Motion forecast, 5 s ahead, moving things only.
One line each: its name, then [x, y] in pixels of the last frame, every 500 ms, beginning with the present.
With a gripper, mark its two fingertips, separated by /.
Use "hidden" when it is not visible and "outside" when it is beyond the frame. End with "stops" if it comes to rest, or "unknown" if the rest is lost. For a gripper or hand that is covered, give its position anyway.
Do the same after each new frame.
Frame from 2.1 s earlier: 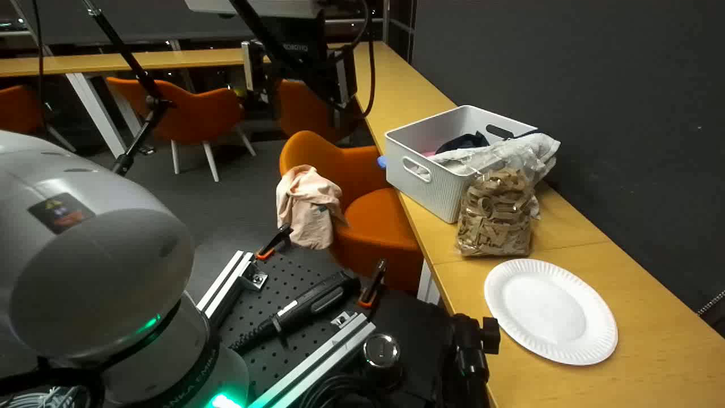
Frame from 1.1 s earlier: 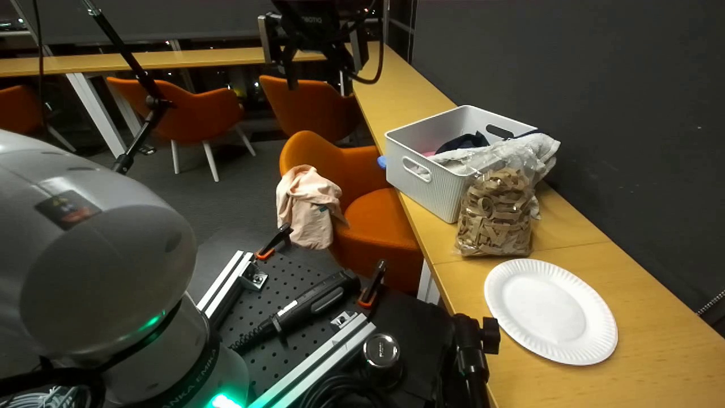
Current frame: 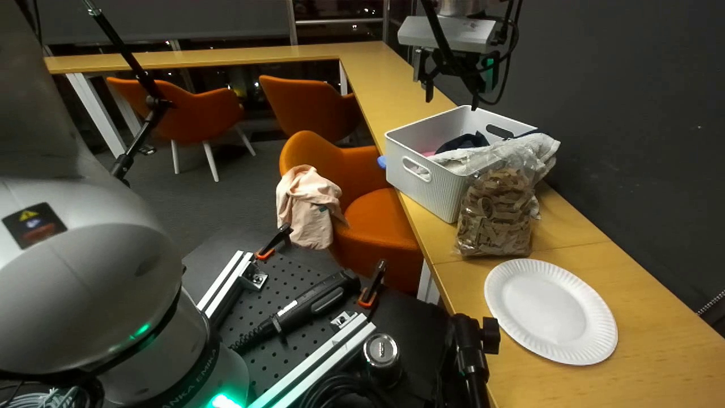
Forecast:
gripper: [474, 108]/[432, 101] [503, 124]/[464, 116] [510, 148]/[495, 144] [502, 154]/[502, 154] [501, 157]/[500, 157] [507, 164]/[505, 164] [520, 190]/[497, 181] [519, 203]/[493, 192] [522, 190]/[495, 180] [513, 188]/[483, 175] [511, 199]/[483, 187]

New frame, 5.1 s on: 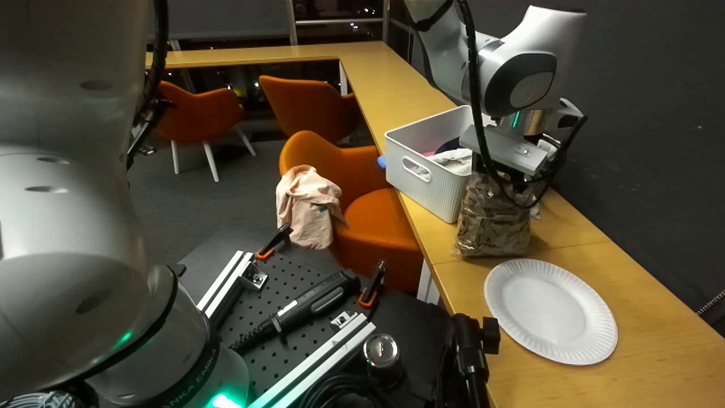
small bunch of tan rubber bands: [496, 201] [497, 202] [505, 185] [516, 158] [542, 152] [553, 215] [548, 271] [545, 279] [543, 306] stops
gripper: [511, 202]/[484, 189] [505, 199]/[497, 195] [513, 185]/[511, 184] [522, 160]/[520, 159] [552, 152]/[549, 152] [563, 219]/[560, 219] [558, 282]/[555, 281] [556, 284]/[552, 282] [571, 290]/[541, 275] [598, 285]/[543, 260] [618, 210]/[558, 193]

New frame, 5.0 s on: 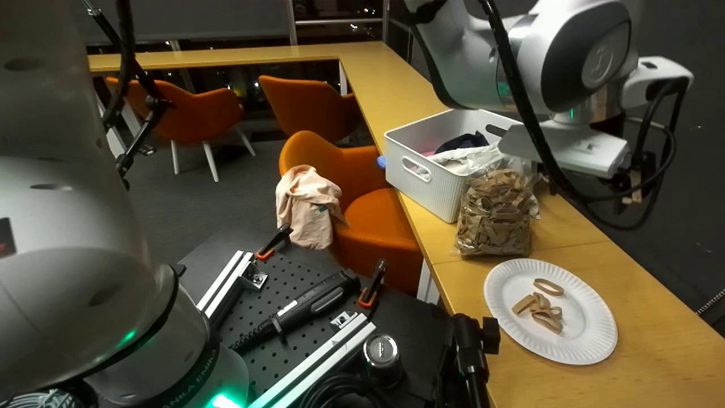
gripper: [618, 210]/[558, 193] [543, 104]/[506, 98] [511, 114]/[503, 112] [512, 138]/[512, 138] [527, 160]/[526, 160] [520, 159]/[520, 159] [504, 145]/[504, 145] [502, 158]/[501, 158] [505, 180]/[504, 180] [510, 194]/[504, 192] [506, 203]/[491, 198]

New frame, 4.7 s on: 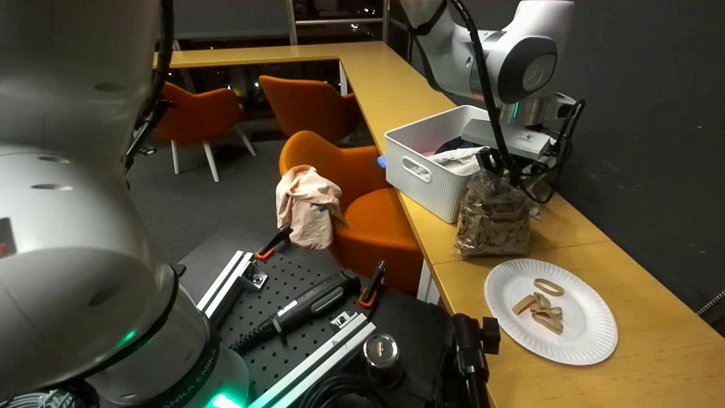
gripper: [508, 199]/[497, 195] [506, 204]/[489, 199] [511, 203]/[491, 197] [514, 195]/[492, 188] [515, 196]/[489, 188] [504, 199]/[499, 197] [508, 194]/[507, 194] [526, 174]/[524, 174] [518, 178]/[517, 177] [518, 180]/[507, 176] [524, 172]/[498, 163]

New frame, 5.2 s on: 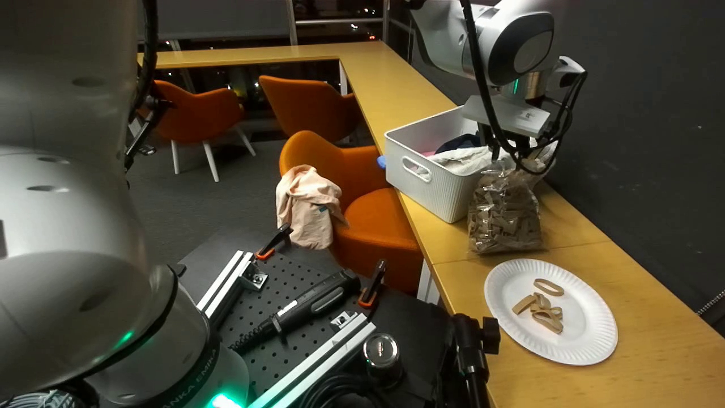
large bunch of tan rubber bands: [503, 206] [503, 206] [503, 206] [503, 206] [503, 206] [503, 207] [501, 208] [500, 211] [498, 213] [503, 204] [516, 188]
gripper: [518, 168]/[496, 161] [515, 168]/[496, 162] [503, 172]/[502, 172] [502, 183]/[502, 183] [509, 188]/[504, 186] [509, 196]/[500, 192] [509, 202]/[491, 195] [519, 206]/[483, 192] [509, 209]/[487, 200] [503, 202]/[501, 201] [522, 184]/[520, 183]

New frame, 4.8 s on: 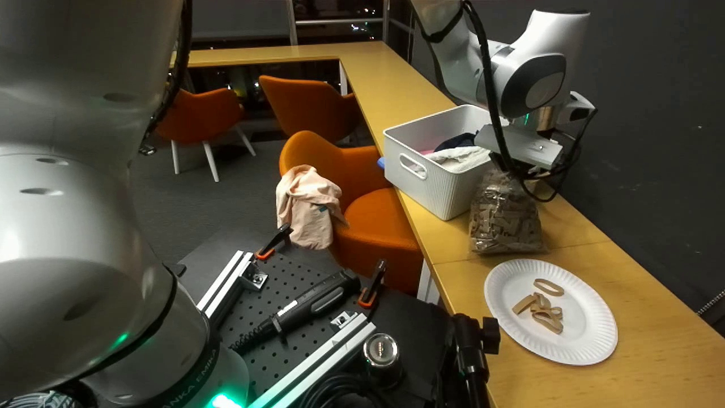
large bunch of tan rubber bands: [509, 195] [527, 177] [546, 159] [568, 151] [568, 208] [543, 258] [540, 277] [543, 303] stops
gripper: [514, 191]/[512, 191] [532, 169]/[529, 169] [551, 140]/[549, 139] [580, 142]/[577, 141] [587, 207]/[584, 206] [557, 253]/[554, 252] [555, 268]/[548, 264] [573, 278]/[539, 258] [601, 232]/[548, 208] [575, 161]/[529, 143] [571, 151]/[526, 133]

